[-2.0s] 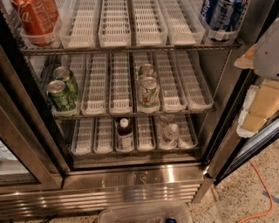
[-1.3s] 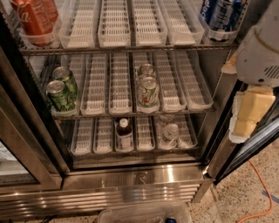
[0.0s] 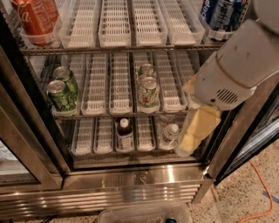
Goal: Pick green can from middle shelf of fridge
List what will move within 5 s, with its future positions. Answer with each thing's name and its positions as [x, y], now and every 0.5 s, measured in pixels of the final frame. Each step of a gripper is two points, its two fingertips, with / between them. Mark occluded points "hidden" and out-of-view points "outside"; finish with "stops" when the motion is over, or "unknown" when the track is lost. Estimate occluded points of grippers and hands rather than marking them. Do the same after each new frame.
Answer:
robot gripper: [180, 154]/[184, 88] [156, 163]/[162, 96] [141, 167]/[149, 98] [115, 175]/[132, 112] [86, 174]/[116, 122] [72, 159]/[107, 115] [59, 149]/[100, 111] [52, 144]/[98, 107] [47, 140]/[96, 105] [42, 136]/[93, 103] [36, 135]/[89, 101]

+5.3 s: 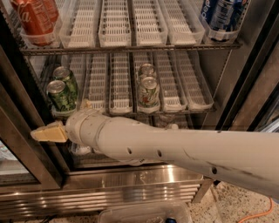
robot gripper: [32, 134]/[86, 100] [35, 129]/[88, 94] [35, 125]/[89, 93] [35, 122]/[90, 94] [35, 120]/[90, 94] [38, 117]/[87, 95] [45, 108]/[79, 92] [47, 107]/[81, 92] [48, 106]/[83, 92] [51, 104]/[83, 92] [51, 103]/[83, 92]

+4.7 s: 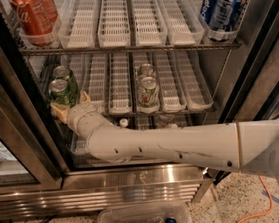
green soda can: [62, 94] [63, 93] [65, 92] [65, 92] [65, 91] [64, 90] [58, 87] [58, 85] [62, 86] [64, 87] [66, 88]
robot gripper: [51, 103]/[83, 92] [51, 103]/[83, 92] [53, 101]/[84, 91] [52, 101]/[83, 91] [52, 100]/[82, 91] [50, 97]/[76, 88] [44, 94]/[71, 84] [44, 92]/[71, 81] [48, 93]/[75, 81] [50, 96]/[78, 82] [53, 99]/[81, 83]

